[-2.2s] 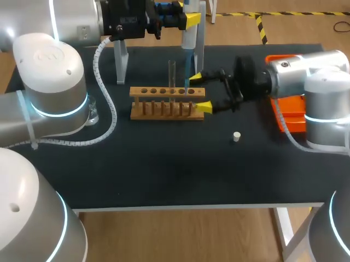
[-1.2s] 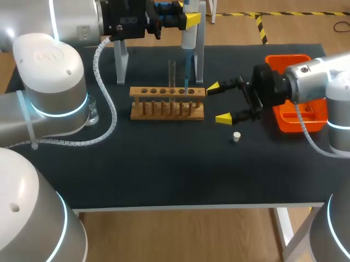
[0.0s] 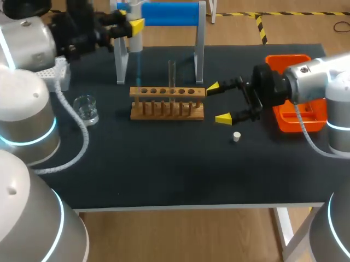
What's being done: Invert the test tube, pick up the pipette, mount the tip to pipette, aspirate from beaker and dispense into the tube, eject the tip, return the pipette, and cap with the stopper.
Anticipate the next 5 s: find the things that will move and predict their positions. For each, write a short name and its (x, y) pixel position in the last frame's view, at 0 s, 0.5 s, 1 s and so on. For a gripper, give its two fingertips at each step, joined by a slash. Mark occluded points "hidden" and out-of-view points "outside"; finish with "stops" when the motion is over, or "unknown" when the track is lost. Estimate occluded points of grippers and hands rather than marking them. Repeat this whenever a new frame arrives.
white and blue pipette with tip: (136, 36) (95, 46) (68, 50) stops
robot's left gripper: (137, 15)/(142, 20) (93, 25)/(98, 29) (65, 28)/(71, 32) stops
robot's right gripper: (213, 119)/(205, 95) (213, 119)/(205, 95) (213, 119)/(205, 95) (213, 119)/(205, 95) (213, 119)/(205, 95) (213, 119)/(205, 95) (213, 119)/(205, 95) (205, 119)/(198, 96) (177, 118)/(173, 95) (150, 117)/(150, 94) (135, 118)/(138, 96)

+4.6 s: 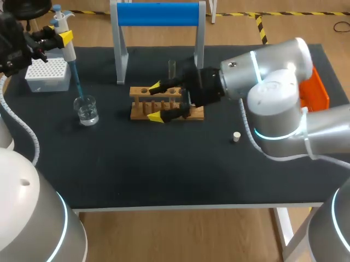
white and blue pipette with tip: (69, 49) (69, 49) (69, 49) (69, 49) (69, 49) (69, 49) (68, 50) (70, 55) (73, 60) (75, 64) (75, 67)
robot's left gripper: (66, 28)/(71, 32) (66, 28)/(71, 32) (66, 28)/(71, 32) (66, 28)/(71, 32) (66, 28)/(71, 32) (66, 28)/(71, 32) (65, 29)/(70, 32) (67, 35)/(72, 39) (71, 41)/(76, 45) (72, 45)/(77, 49) (72, 48)/(77, 52)
robot's right gripper: (147, 117)/(147, 94) (133, 118)/(136, 96) (118, 118)/(125, 97) (113, 118)/(121, 97) (110, 119)/(118, 97) stops

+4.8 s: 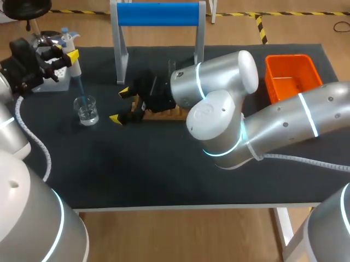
robot's right gripper: (110, 119)/(118, 97) (110, 119)/(118, 97) (110, 119)/(118, 97) (110, 119)/(118, 97) (110, 119)/(118, 97) (109, 116)/(116, 94) (109, 99)/(113, 75) (113, 76)/(113, 51) (110, 51)/(108, 32) (97, 29)/(97, 28) (82, 21)/(82, 21)

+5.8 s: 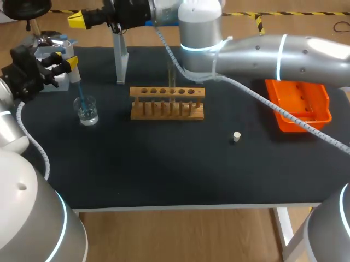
robot's right gripper: (66, 23)/(66, 23) (60, 26)/(60, 26) (56, 27)/(56, 27) (54, 29)/(54, 29) (54, 31)/(54, 31) (53, 33)/(53, 33) (53, 34)/(53, 34) (54, 38)/(54, 38) (55, 42)/(55, 42) (55, 39)/(55, 39) (61, 31)/(59, 20)

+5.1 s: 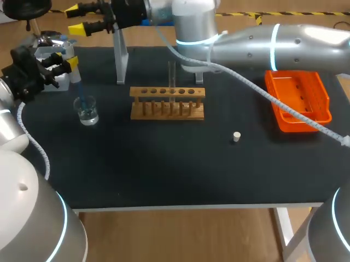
robot's right gripper: (66, 30)/(63, 16) (104, 33)/(100, 13) (138, 40)/(135, 19) (166, 51)/(164, 31) (179, 65)/(177, 45) (181, 76)/(180, 56) (176, 82)/(174, 62) (172, 85)/(170, 66) (167, 87)/(166, 67) (165, 88)/(165, 68) (163, 88)/(163, 68)

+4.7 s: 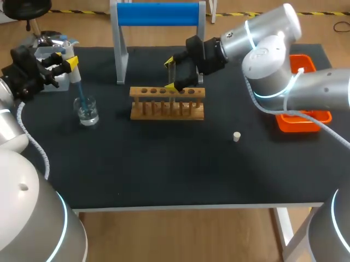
white and blue pipette with tip: (74, 72) (74, 72) (74, 72) (74, 72) (74, 70) (74, 65) (75, 61) (82, 53) (97, 40) (117, 23) (130, 11)
robot's left gripper: (71, 54)/(76, 57) (71, 54)/(76, 57) (71, 54)/(76, 57) (71, 54)/(76, 57) (72, 51)/(77, 55) (71, 46)/(76, 51) (73, 41)/(78, 45) (80, 33)/(86, 38) (95, 18)/(101, 23) outside/(124, 2) outside

